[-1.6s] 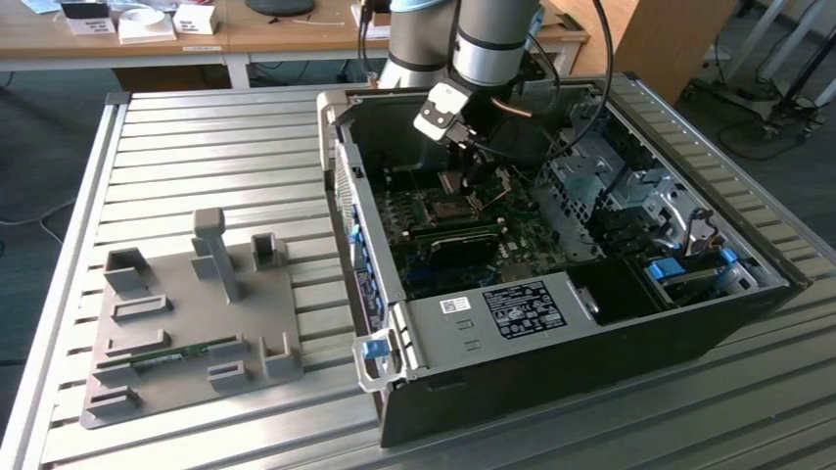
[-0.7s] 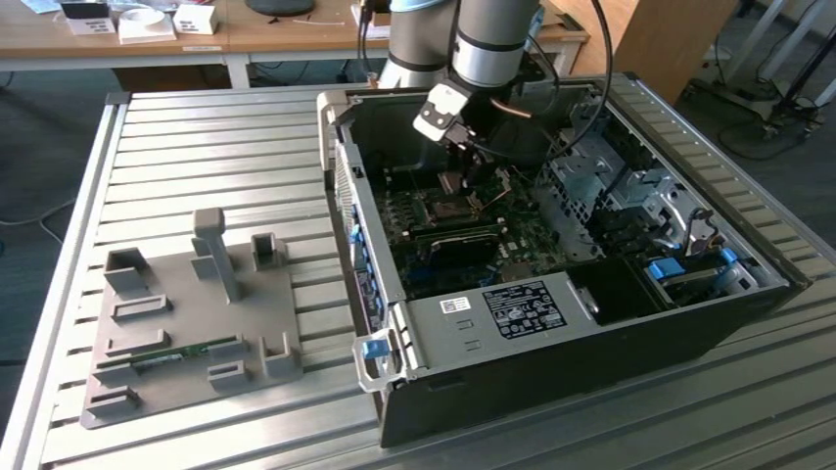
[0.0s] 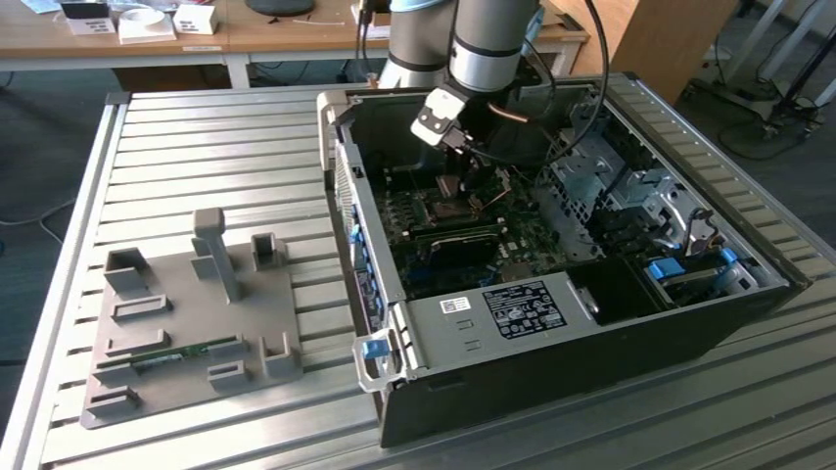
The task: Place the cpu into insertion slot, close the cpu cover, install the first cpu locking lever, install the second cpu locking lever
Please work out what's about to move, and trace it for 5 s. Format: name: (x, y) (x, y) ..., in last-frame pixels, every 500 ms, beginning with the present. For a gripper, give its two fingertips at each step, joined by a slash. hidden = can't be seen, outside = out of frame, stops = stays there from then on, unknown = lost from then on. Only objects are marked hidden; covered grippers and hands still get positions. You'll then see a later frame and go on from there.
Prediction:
square CPU chip: (456, 184) (453, 188) (452, 192) (451, 195) (451, 197) stops
black robot gripper: (462, 195)/(455, 176) (460, 199)/(452, 180) (458, 202)/(450, 184) (457, 205)/(450, 187) (457, 207)/(449, 189) stops

